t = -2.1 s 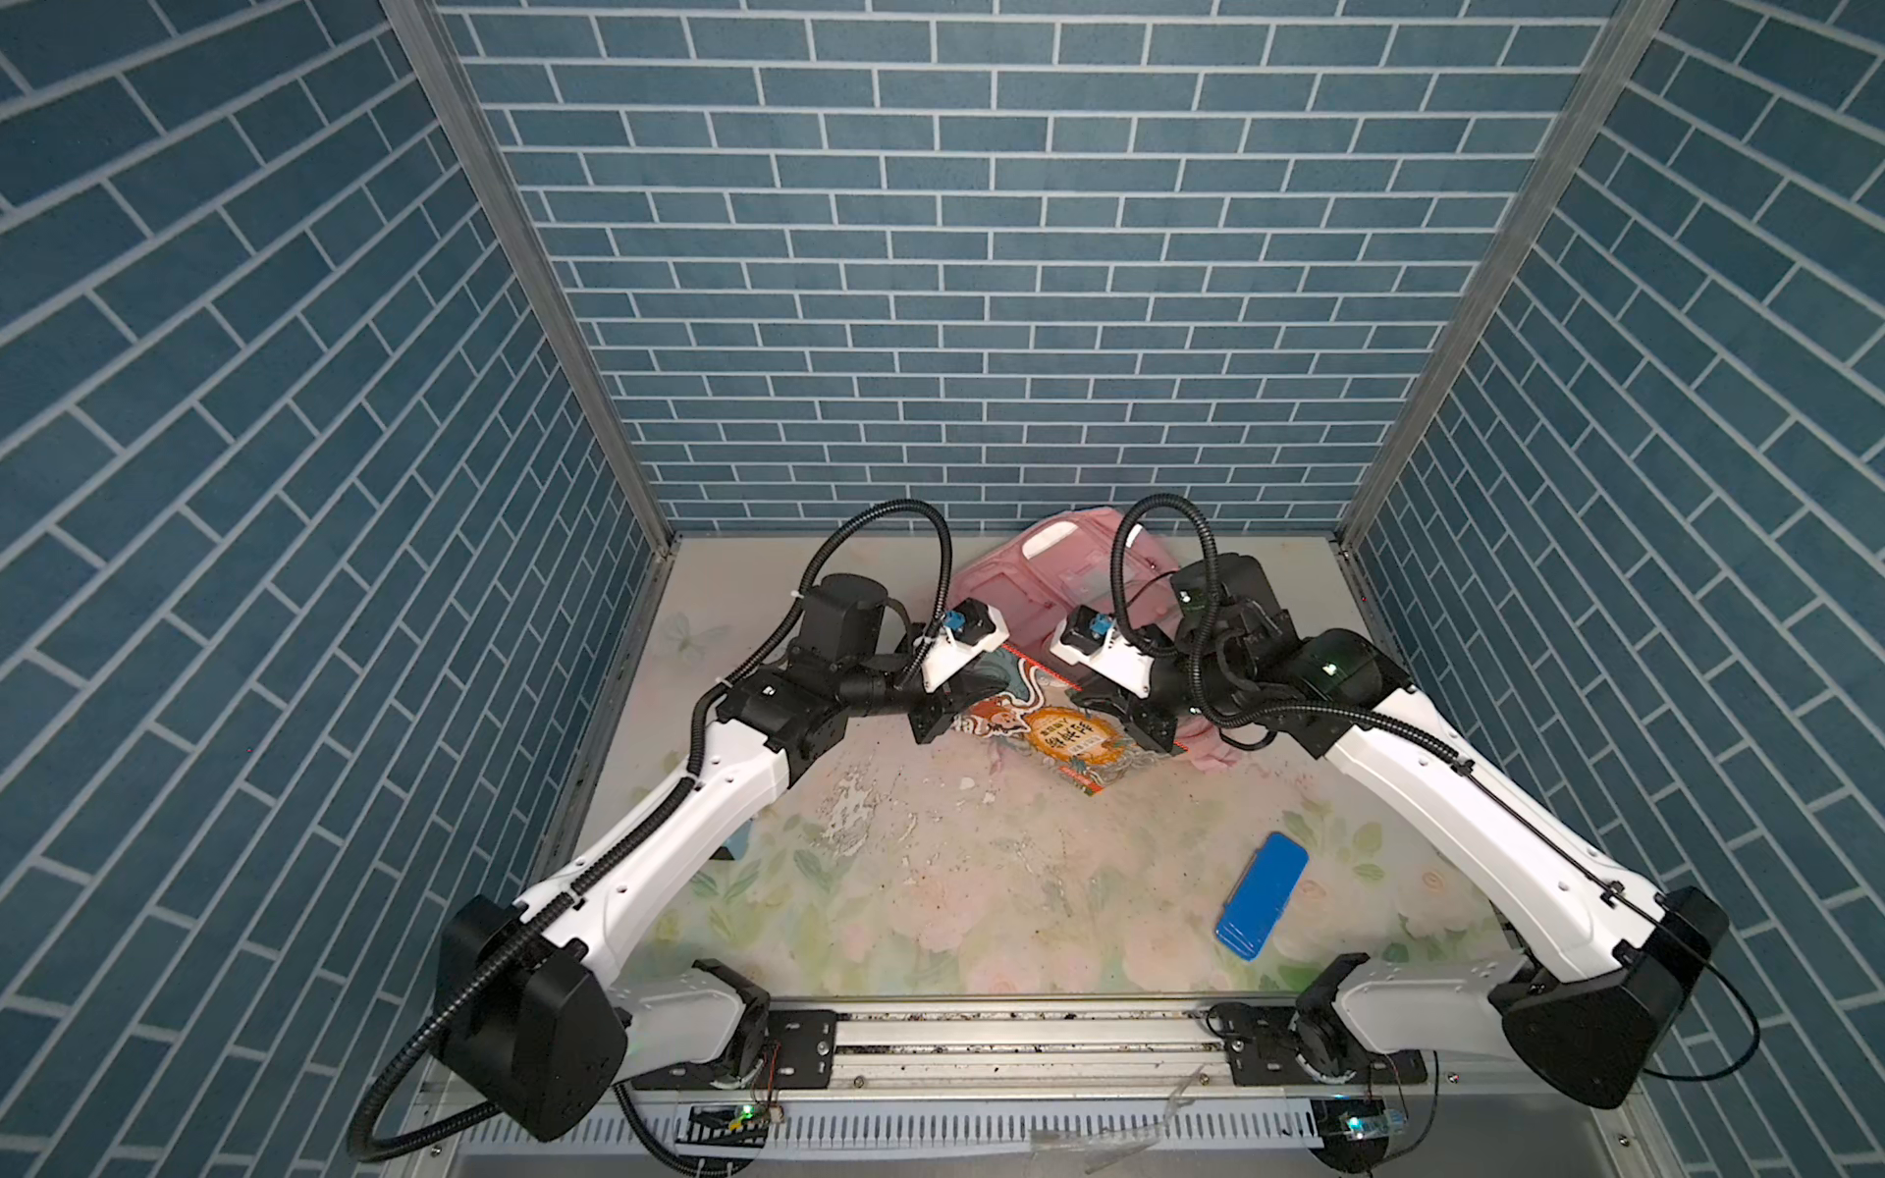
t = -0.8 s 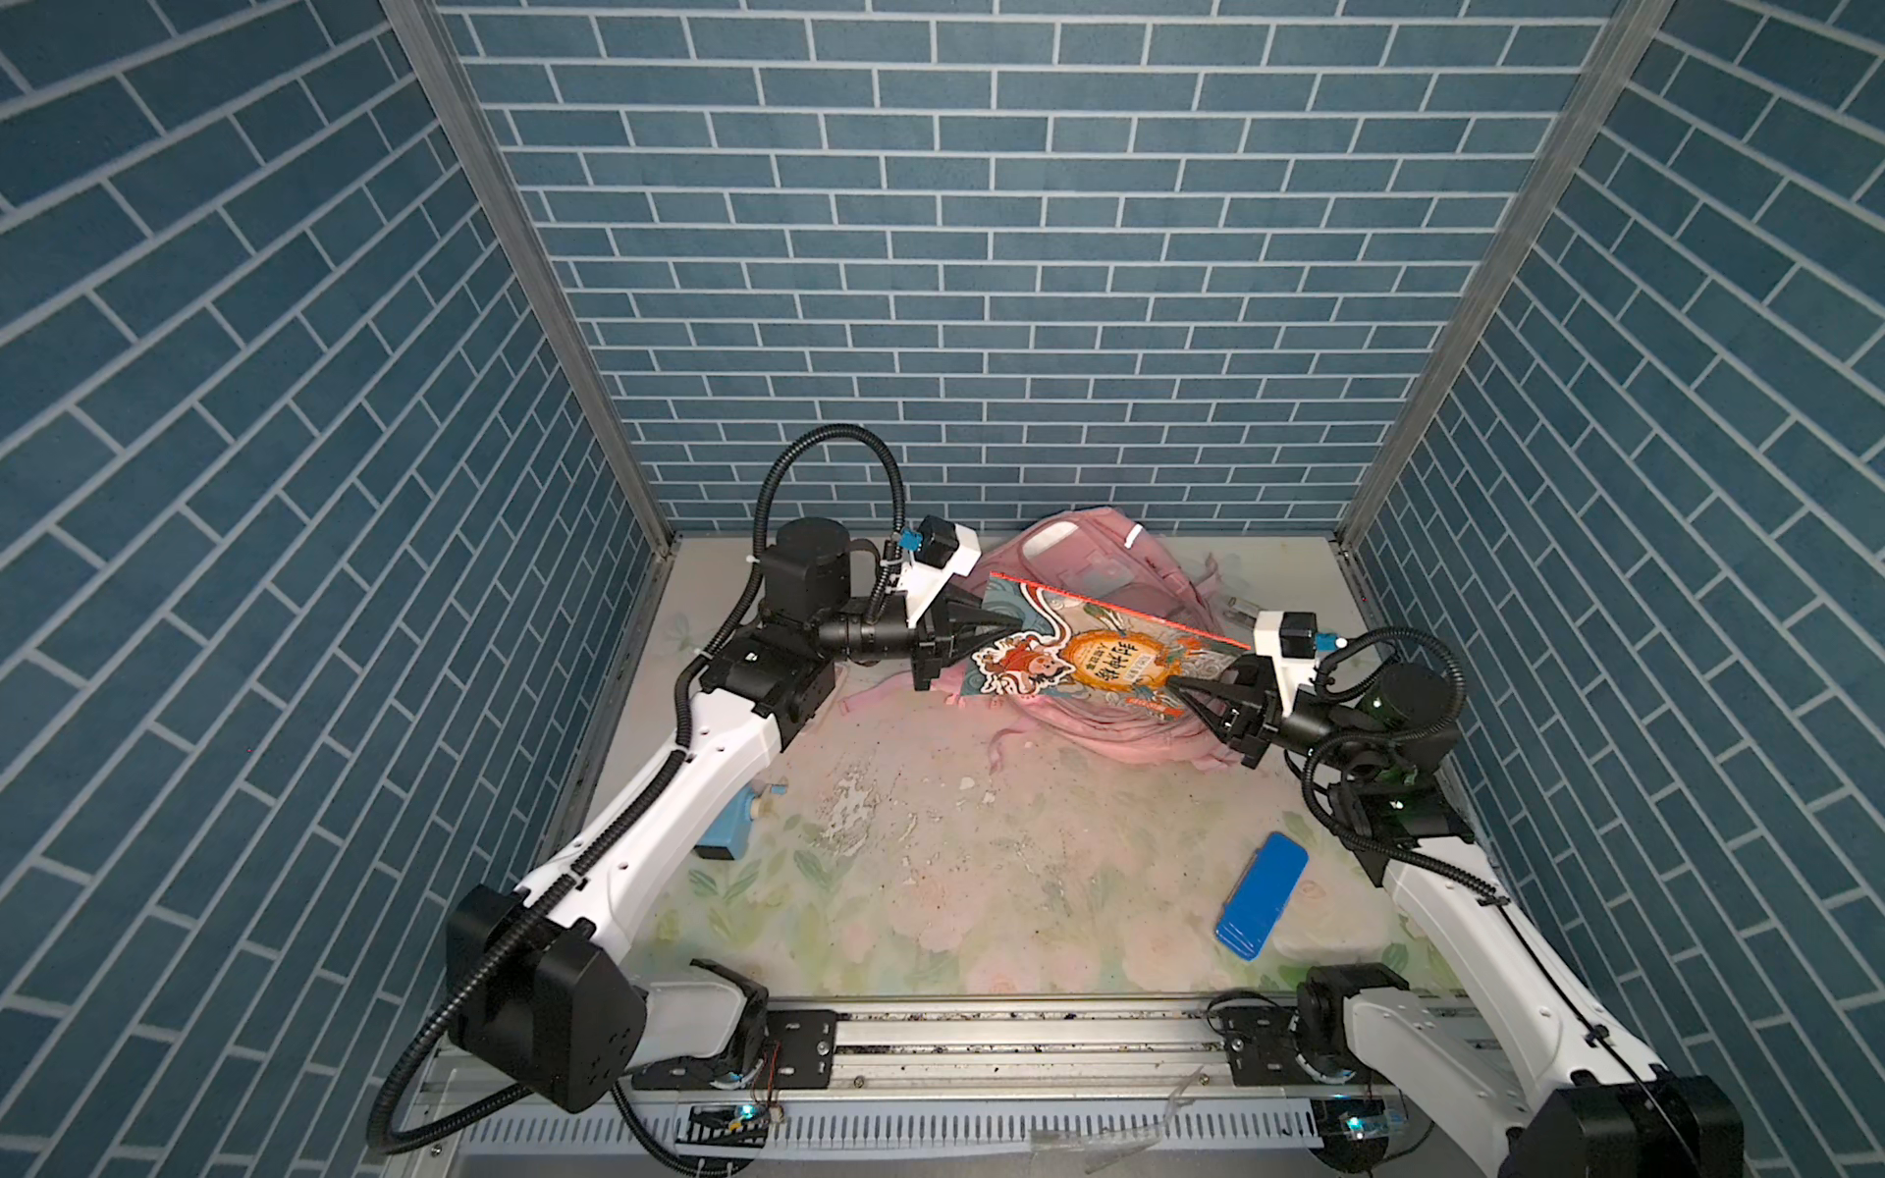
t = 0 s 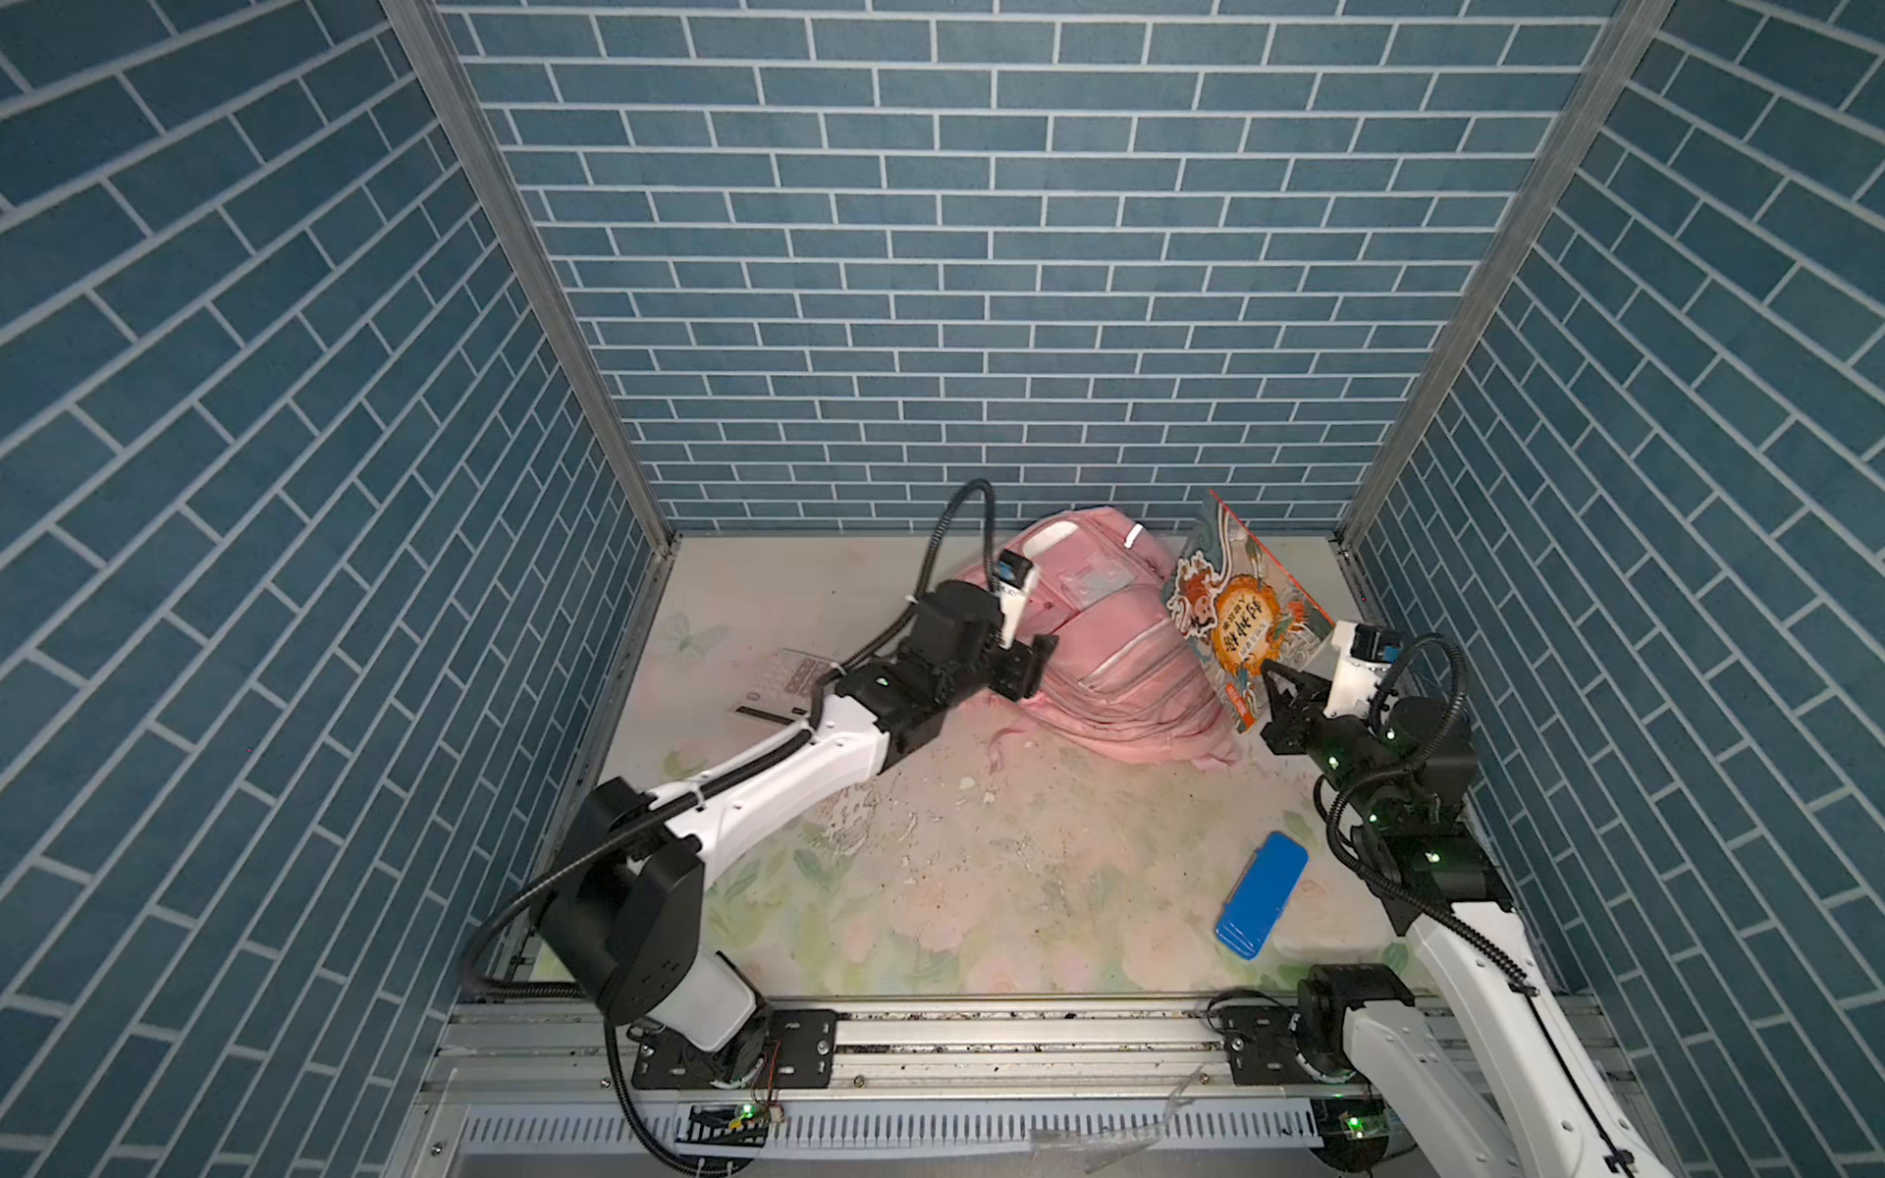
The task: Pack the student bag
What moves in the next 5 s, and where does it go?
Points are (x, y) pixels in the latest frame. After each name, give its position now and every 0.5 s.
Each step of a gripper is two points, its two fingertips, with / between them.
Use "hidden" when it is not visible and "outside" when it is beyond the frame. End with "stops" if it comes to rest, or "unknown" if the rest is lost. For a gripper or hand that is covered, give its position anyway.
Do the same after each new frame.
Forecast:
colorful picture book: (1246, 613) (1305, 613) (1296, 627) (1283, 650) (1219, 675) (1119, 701) hidden (1043, 686) hidden hidden hidden
pink backpack: (1087, 633) (1087, 633) (1087, 633) (1089, 652) (1088, 673) (1084, 695) (1078, 701) (1049, 689) (1036, 680) stops
robot's left gripper: (1012, 619)/(1057, 642) (1099, 668)/(1141, 703) (1121, 663)/(1141, 677) (1092, 595)/(1095, 597) (1074, 581)/(1078, 583) (1066, 596)/(1069, 597) (1059, 598)/(1062, 599) (1012, 595)/(1016, 595) (1053, 620)/(1057, 619) (1037, 623)/(1081, 636) (966, 727)/(981, 770)
robot's right gripper: (1268, 664)/(1270, 664) (1313, 665)/(1315, 665) (1305, 677)/(1307, 678) (1317, 699)/(1319, 700) (1229, 738)/(1230, 740) (1132, 718)/(1133, 719) (1074, 658)/(1088, 684) (1109, 669)/(1140, 699) (1194, 686)/(1231, 709) (1161, 761)/(1199, 788) (1125, 773)/(1162, 798)

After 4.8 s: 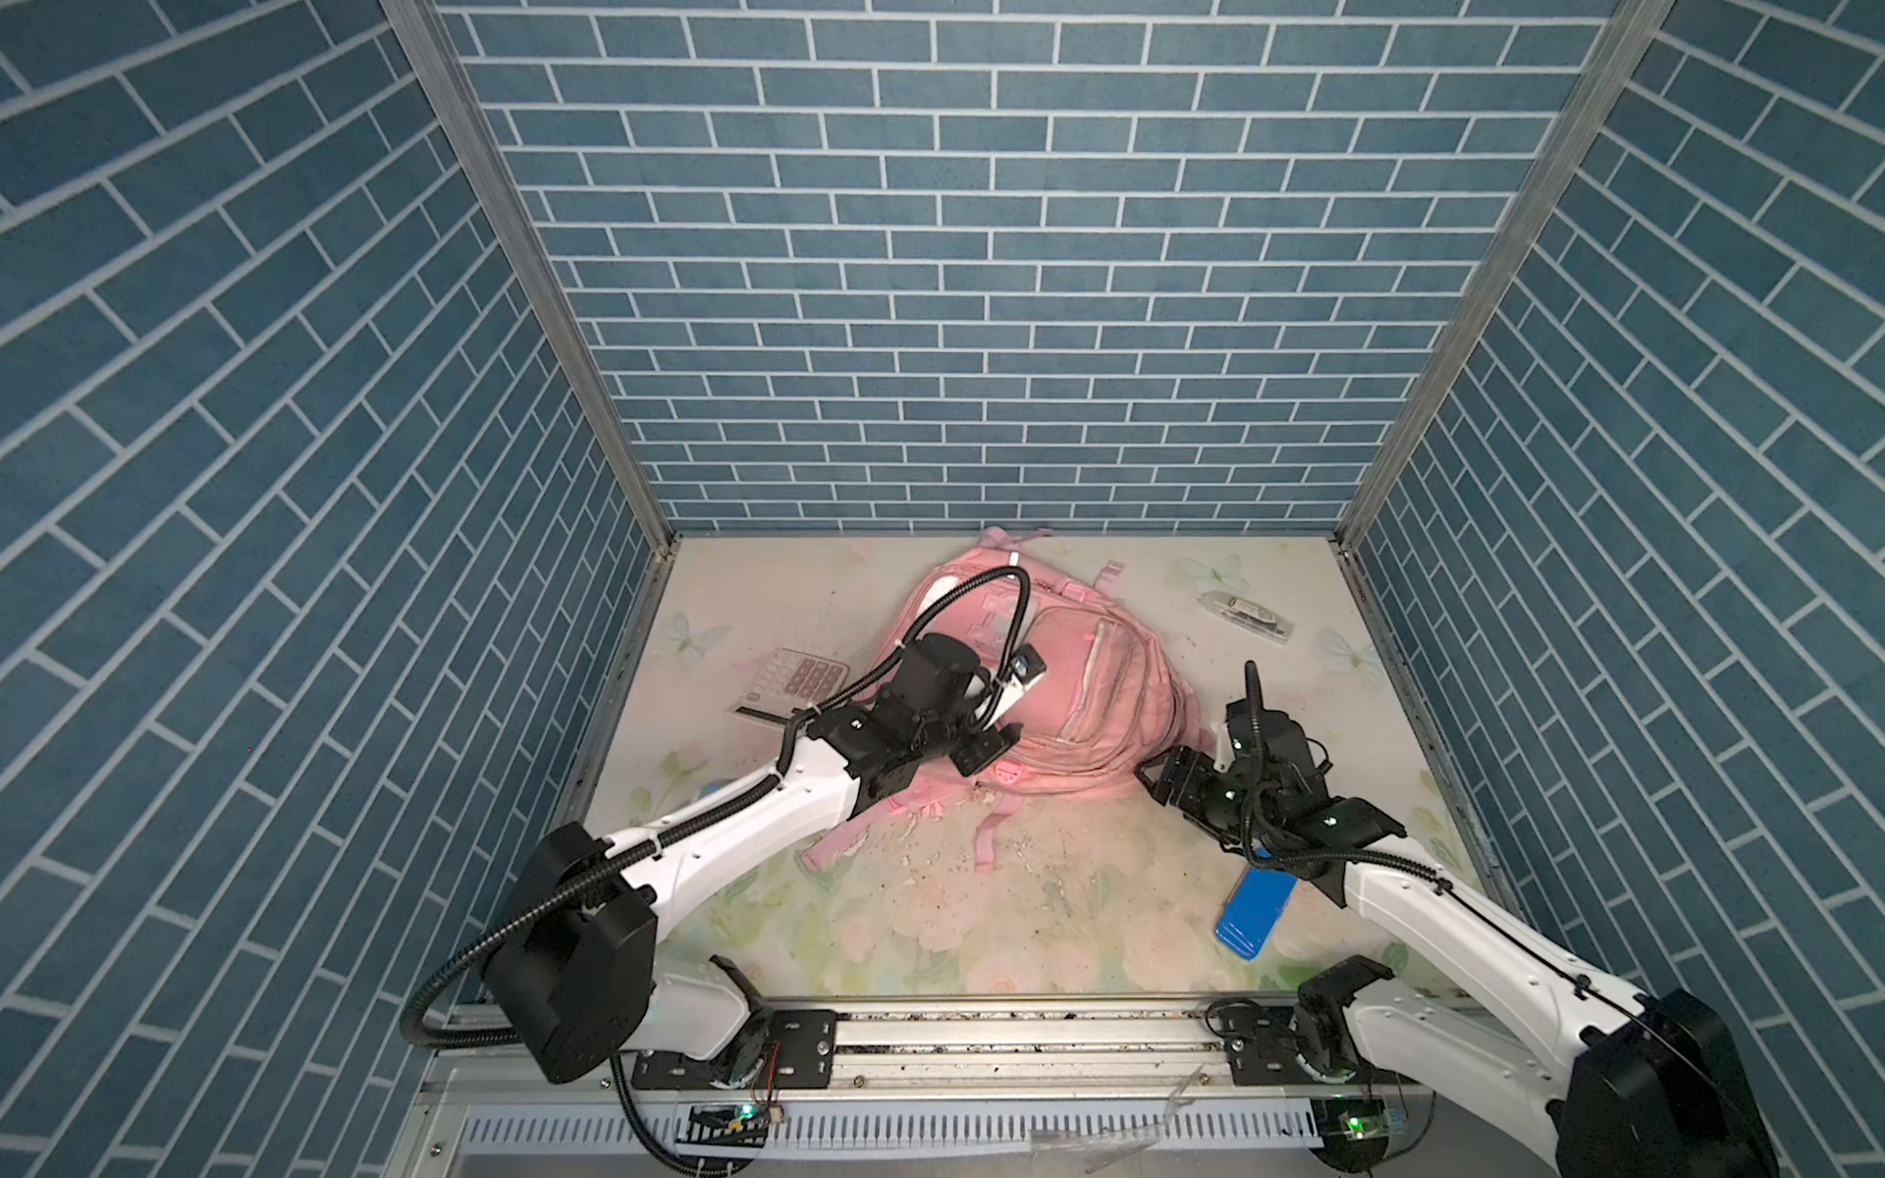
robot's left gripper: (991, 688)/(1018, 727) (956, 727)/(967, 771) (947, 748)/(952, 792) (959, 765)/(960, 768) (1016, 774)/(1017, 776) (1038, 768)/(1040, 770) (1050, 774)/(1053, 776) (1057, 768)/(1059, 770) (1057, 769)/(1059, 771) (1047, 763)/(1048, 766) (1016, 754)/(1017, 756)
robot's right gripper: (1138, 770)/(1175, 796) (1117, 768)/(1153, 793) (1111, 771)/(1146, 796) (1115, 745)/(1147, 765) (1162, 698)/(1201, 697) (1112, 785)/(1142, 760) (1085, 796)/(1110, 772) (1069, 791)/(1090, 772) (1088, 765)/(1090, 763) (1130, 757)/(1133, 756) (1167, 751)/(1170, 750)

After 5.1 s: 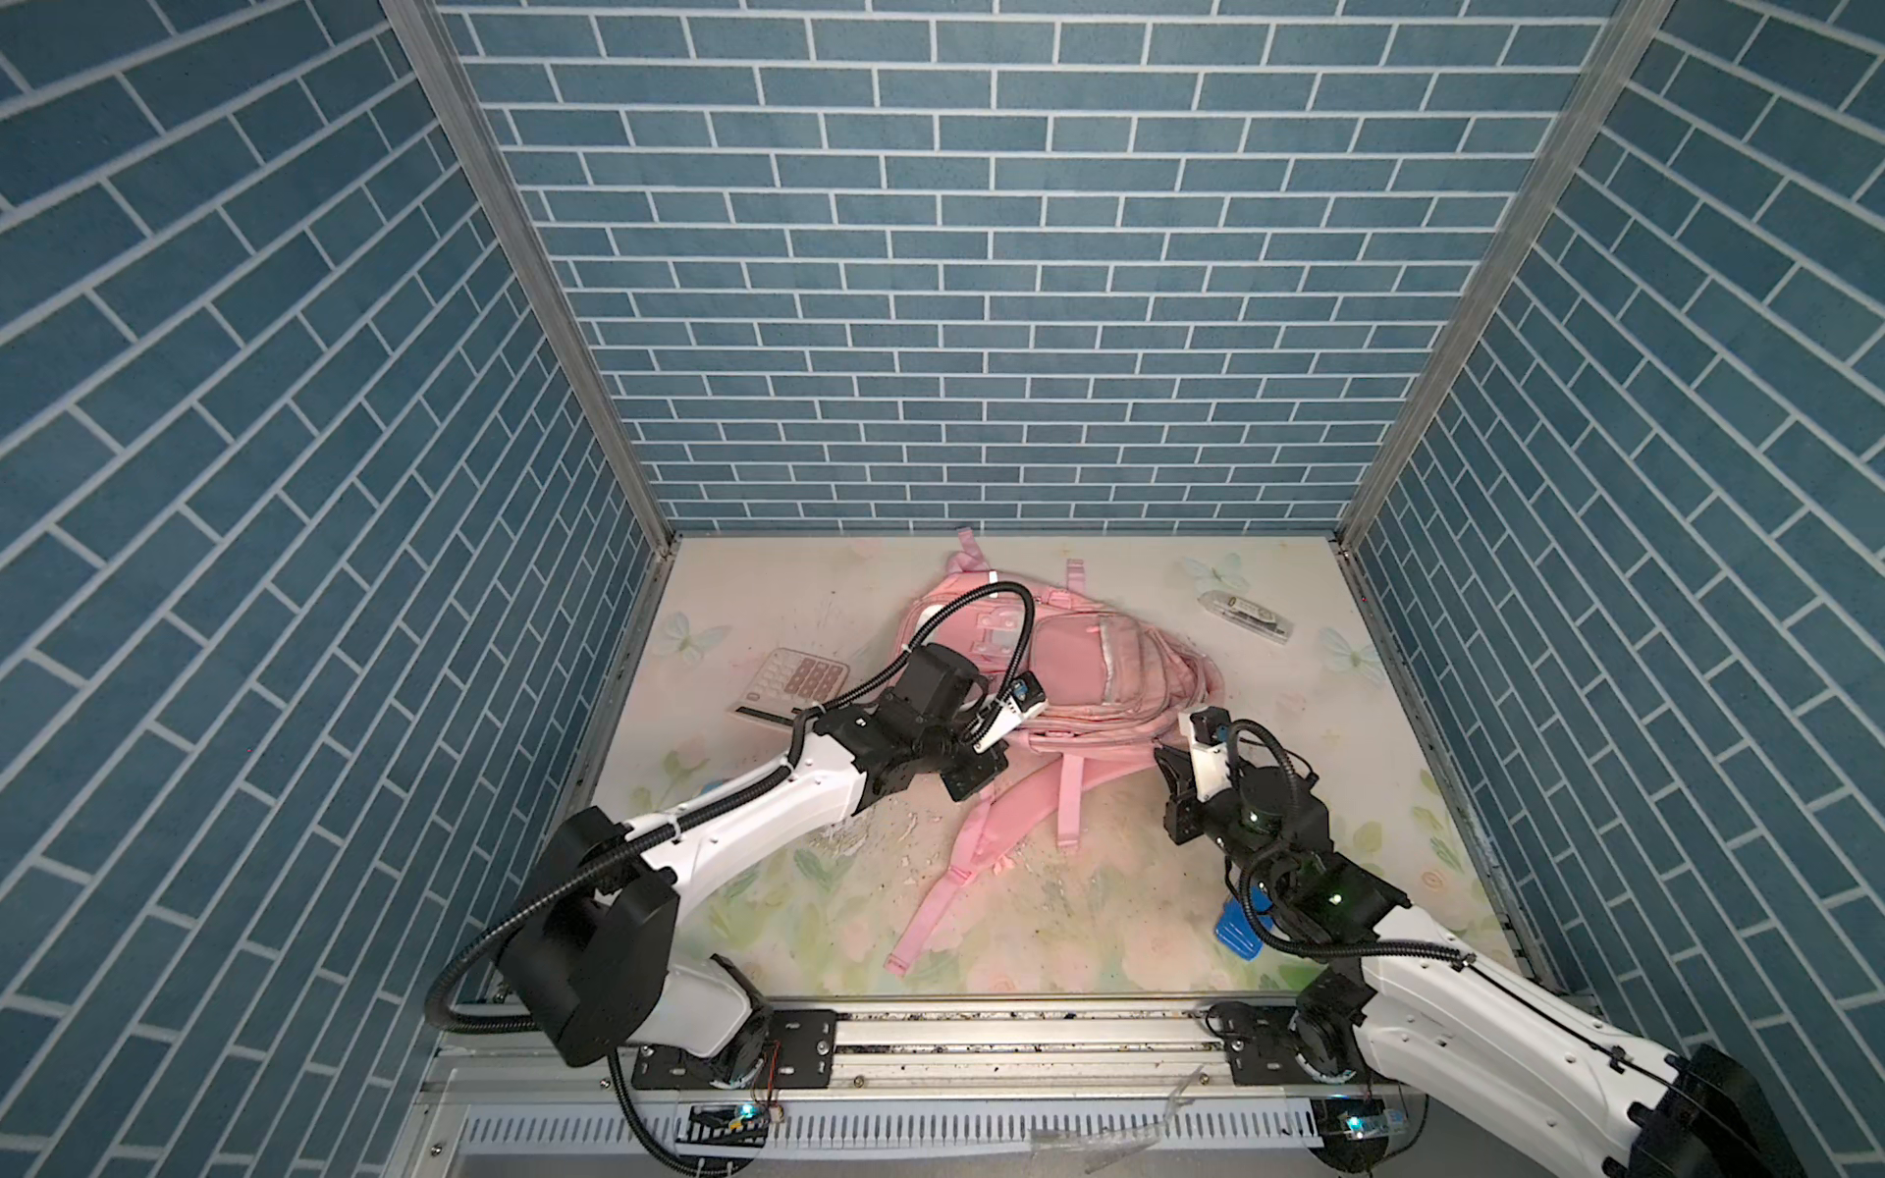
robot's left gripper: (1004, 744)/(1005, 747) (983, 698)/(1011, 712) (997, 765)/(1023, 743) (1026, 795)/(1043, 760) (1039, 782)/(1040, 779) (1005, 778)/(1006, 776) (1010, 772)/(1011, 770) (1005, 727)/(1007, 726) (987, 738)/(1014, 716) (1041, 809)/(1060, 774) (1035, 794)/(1036, 793)
robot's right gripper: (1156, 754)/(1158, 753) (1120, 779)/(1121, 778) (1105, 783)/(1107, 782) (1093, 797)/(1095, 795) (1089, 806)/(1091, 804) (1147, 777)/(1149, 776) (1165, 765)/(1167, 764) (1143, 794)/(1144, 793) (1104, 800)/(1106, 799) (1089, 817)/(1090, 816) (1091, 818)/(1092, 817)

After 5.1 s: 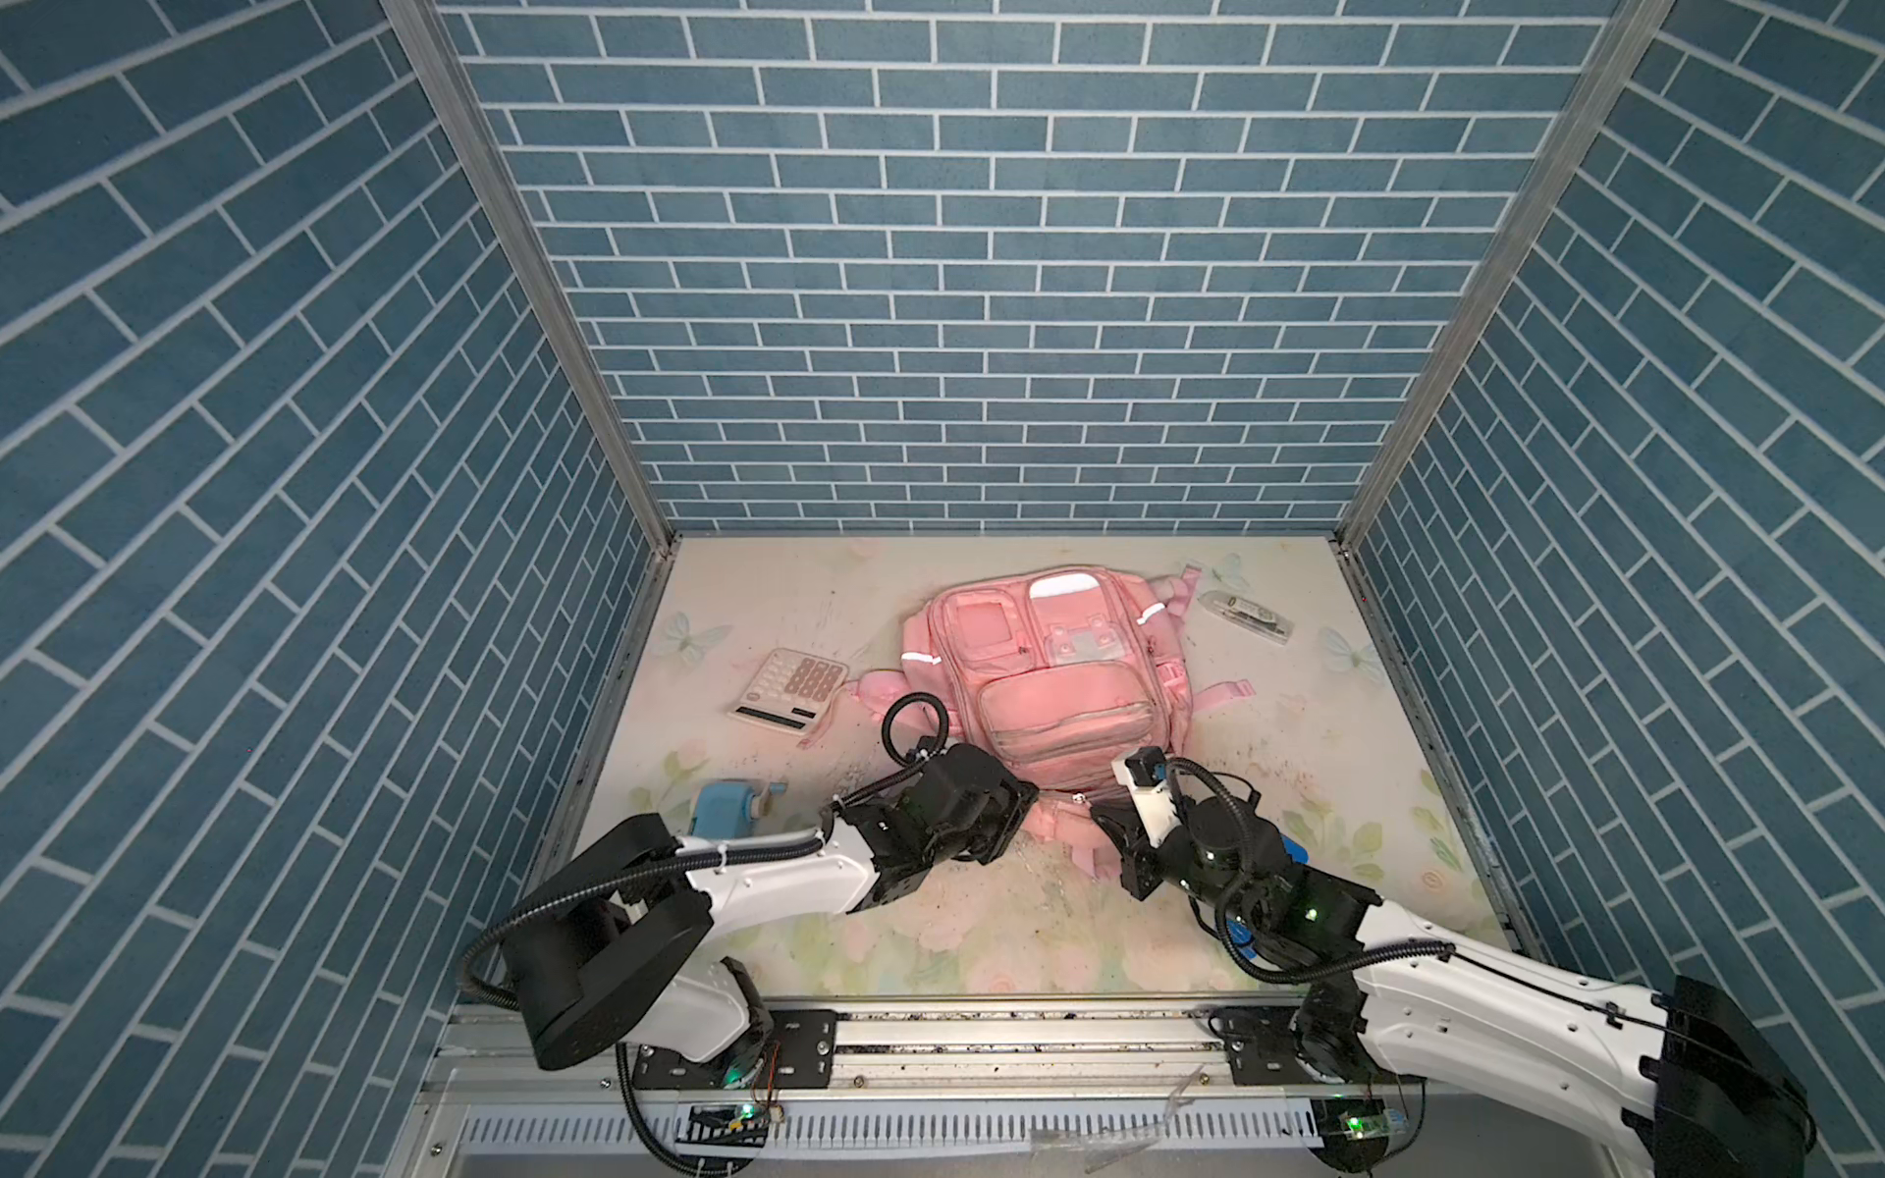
pink backpack: (1049, 686) (1032, 693) (1021, 686) (1019, 683) (1019, 683) (1019, 683) (1019, 683) (1019, 684) (1019, 694) (1023, 705) (1027, 719)
robot's left gripper: (1032, 790)/(1033, 788) (988, 766)/(990, 764) (940, 743)/(942, 741) (923, 744)/(949, 729) (1031, 729)/(1058, 756) (1053, 751)/(1071, 793) (1056, 770)/(1070, 809) (1067, 787)/(1068, 789) (1055, 791)/(1056, 794) (1041, 801)/(1041, 804) (1049, 813)/(1049, 816)
robot's right gripper: (1093, 812)/(1094, 810) (1128, 782)/(1130, 781) (1132, 775)/(1133, 775) (1115, 776)/(1116, 776) (1115, 778)/(1117, 778) (1115, 779)/(1116, 778) (1114, 782)/(1115, 781) (1112, 782)/(1114, 781) (1133, 763)/(1134, 763) (1165, 746)/(1166, 746) (1165, 732)/(1167, 732)

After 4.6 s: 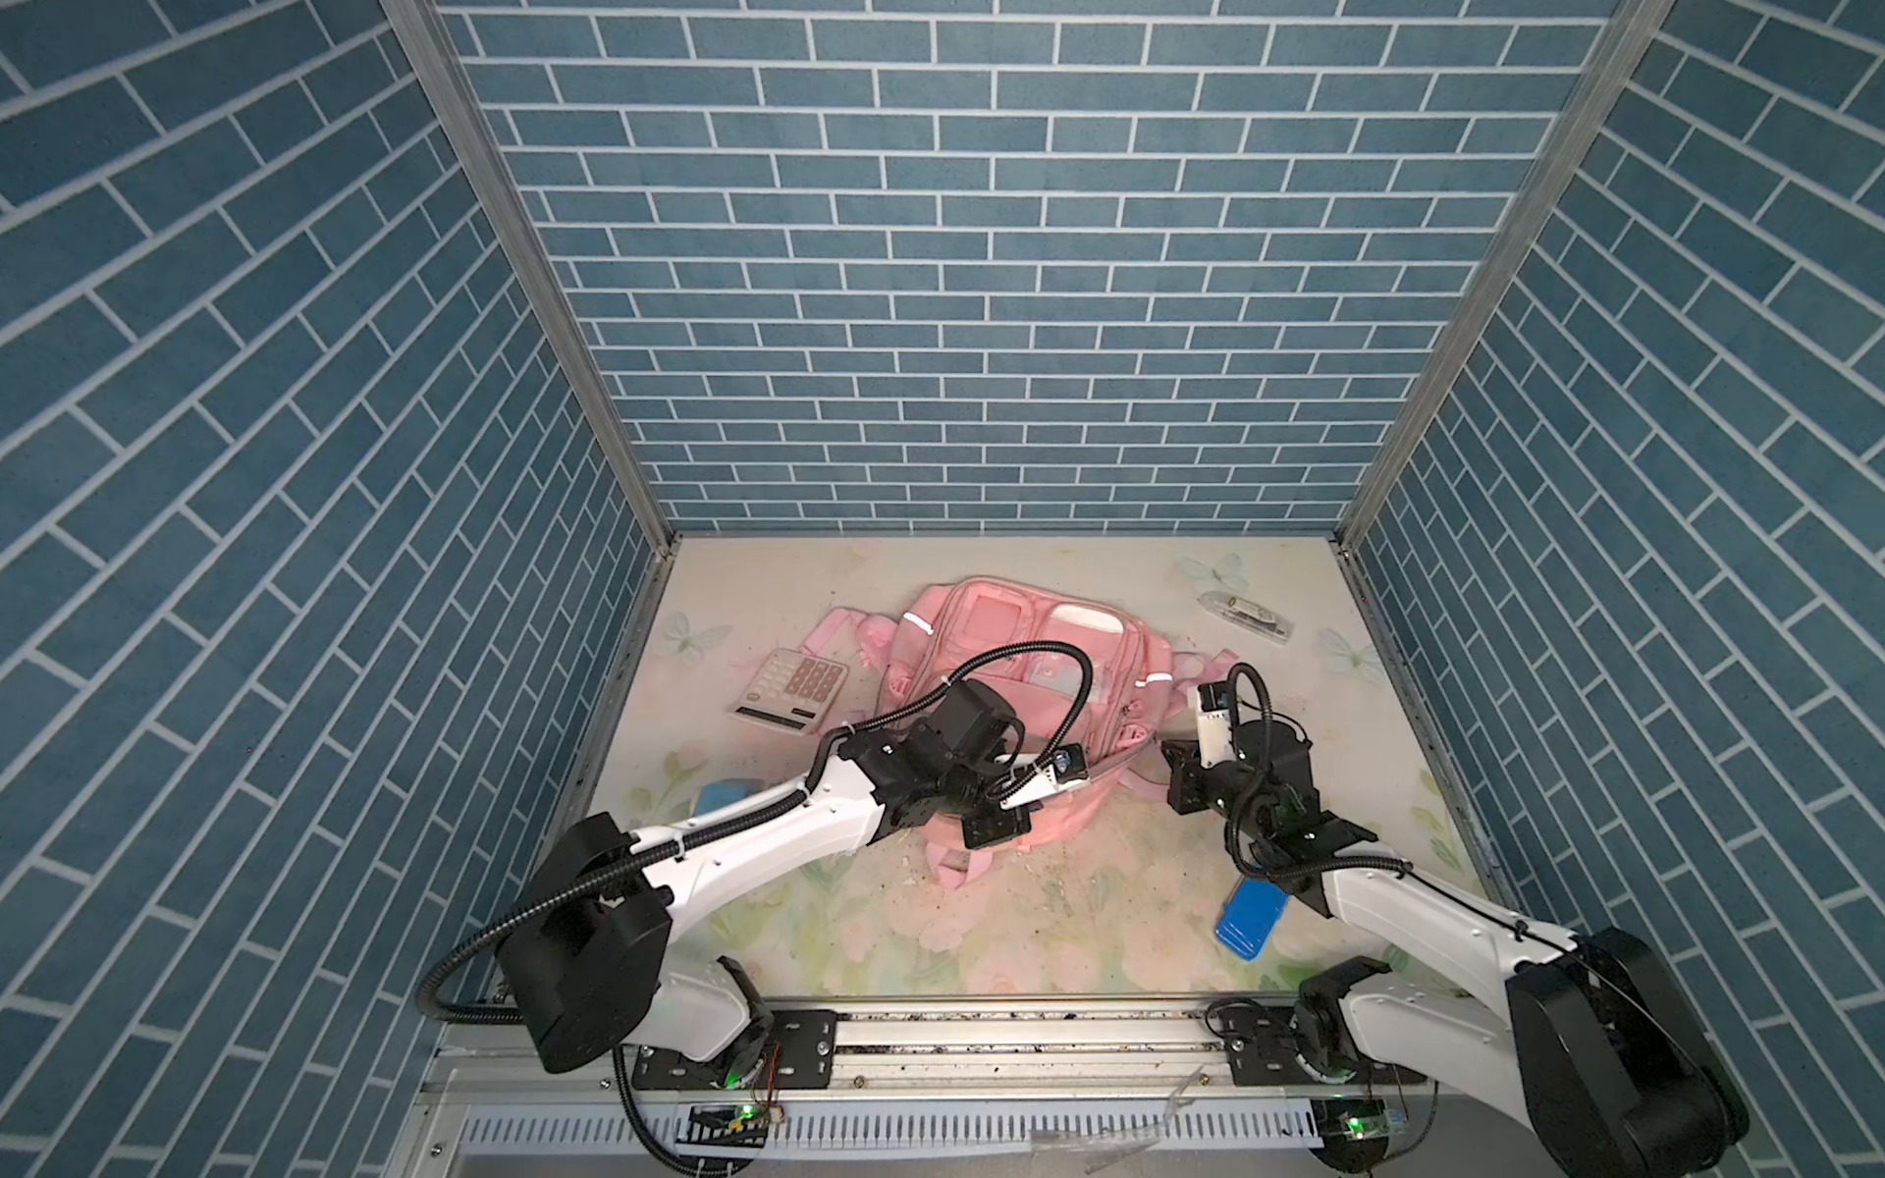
pink backpack: (1025, 707) (1028, 722) (1030, 736) stops
robot's left gripper: (1039, 806)/(1040, 809) (1050, 812)/(1051, 816) (1075, 815)/(1084, 830) (1073, 688)/(1117, 720) (1083, 714)/(1124, 732) (1092, 735)/(1129, 751) (1102, 750)/(1105, 752) (1100, 722)/(1103, 724) (1091, 700)/(1094, 702) stops
robot's right gripper: (1165, 746)/(1167, 745) (1165, 732)/(1167, 731) (1174, 700)/(1216, 690) (1212, 677)/(1261, 673) (1223, 679)/(1271, 677) (1218, 702)/(1263, 700) (1219, 715)/(1263, 714) (1203, 712)/(1241, 705) (1159, 716)/(1191, 699) (1164, 713)/(1192, 690) (1146, 736)/(1164, 714)

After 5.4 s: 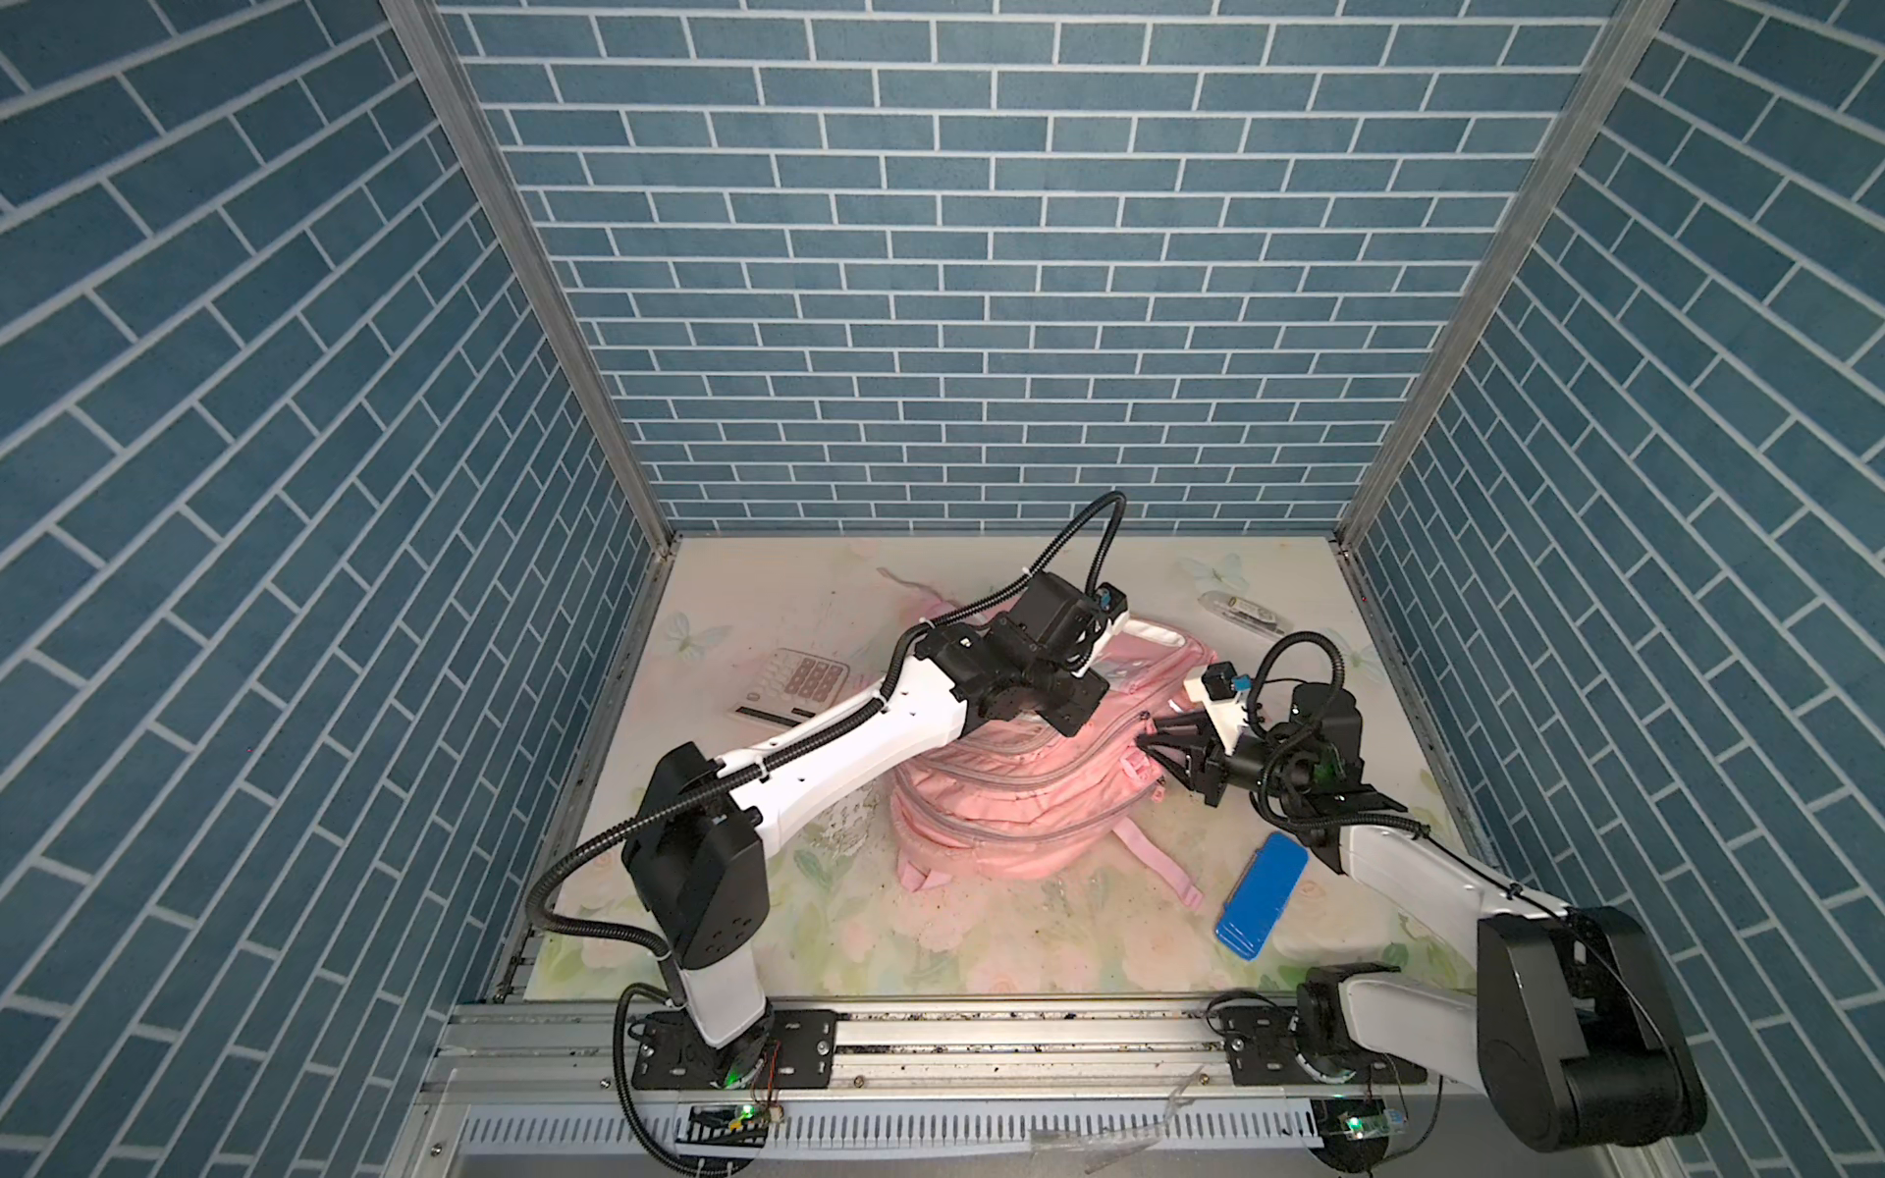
robot's left gripper: (1087, 685)/(1090, 687) (1083, 676)/(1086, 678) (1081, 675)/(1084, 676) (1081, 675)/(1083, 675) (1090, 658)/(1093, 657) (1089, 648)/(1092, 647) (1073, 631)/(1113, 627) (1020, 693)/(1046, 733) (1032, 725)/(1040, 772) (1039, 729)/(1044, 776) (1045, 736)/(1049, 757)
robot's right gripper: (1138, 741)/(1147, 728) (1141, 729)/(1144, 725) (1136, 725)/(1137, 723) (1125, 730)/(1127, 728) (1139, 707)/(1141, 705) (1098, 755)/(1100, 753) (1100, 765)/(1101, 763) (1106, 772)/(1107, 770) stops

